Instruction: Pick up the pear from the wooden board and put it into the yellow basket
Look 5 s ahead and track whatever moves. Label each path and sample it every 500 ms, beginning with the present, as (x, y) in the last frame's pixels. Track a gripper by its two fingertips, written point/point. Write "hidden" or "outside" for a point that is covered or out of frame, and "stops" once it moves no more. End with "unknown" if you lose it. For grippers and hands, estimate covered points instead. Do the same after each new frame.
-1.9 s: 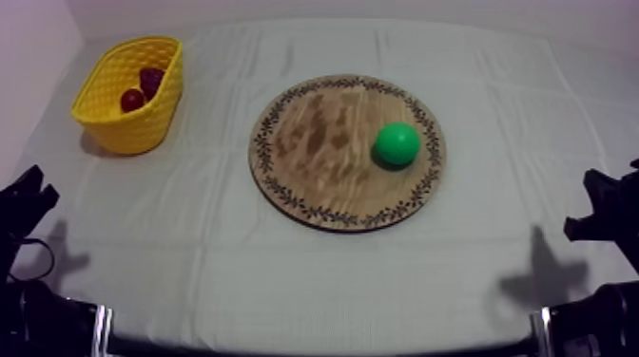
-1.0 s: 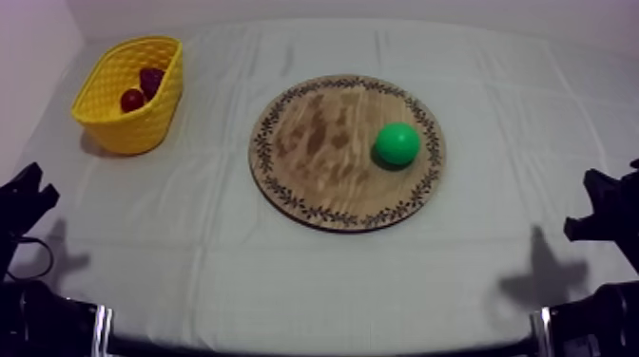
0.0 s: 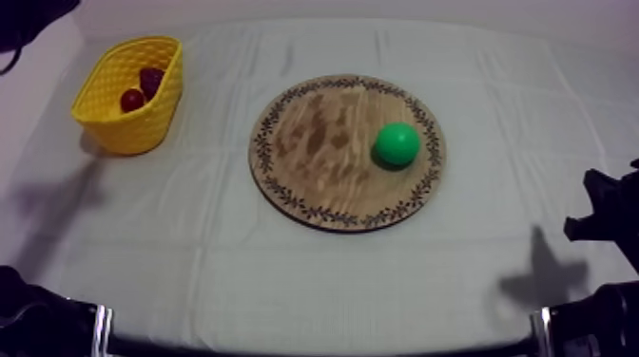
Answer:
robot's left gripper: (76, 7)/(76, 7) outside outside outside (383, 75)/(383, 75) (384, 98)/(409, 99) (351, 94)/(430, 95) (350, 114)/(422, 126) (362, 123)/(428, 136) (363, 133)/(425, 146) (367, 136)/(413, 147)

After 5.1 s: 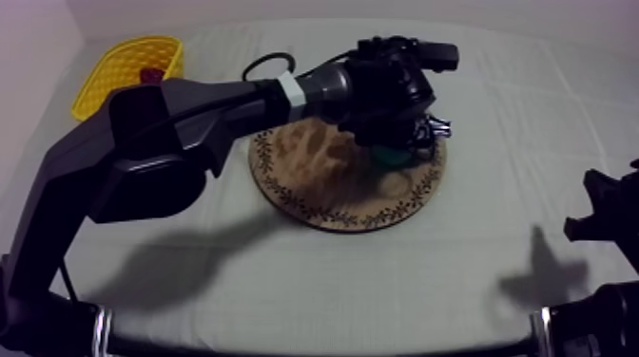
green round pear: (392, 144) (375, 123) (305, 50) (175, 27) (111, 25) (103, 58) (112, 72) (142, 100) (144, 107) stops
robot's left gripper: (369, 138)/(412, 147) (352, 117)/(396, 124) (285, 57)/(332, 58) (157, 34)/(203, 31) (101, 34)/(141, 24) (95, 71)/(134, 62) (99, 77)/(137, 68) (86, 73)/(140, 57) (76, 49)/(117, 34) (60, 35)/(67, 32) (28, 89)/(29, 89)

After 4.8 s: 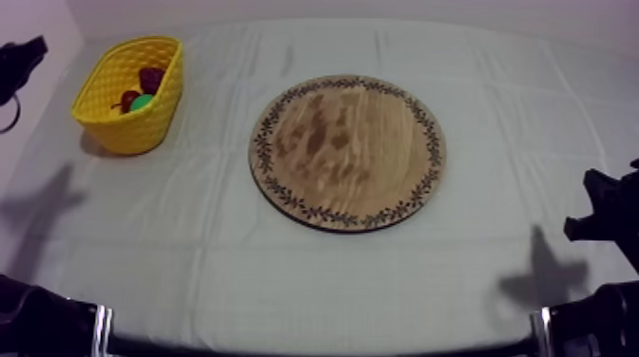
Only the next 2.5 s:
robot's left gripper: (38, 61)/(40, 61) (27, 128)/(27, 128) (41, 157)/(41, 157) (44, 165)/(44, 165) (54, 173)/(54, 173) (58, 169)/(58, 169)

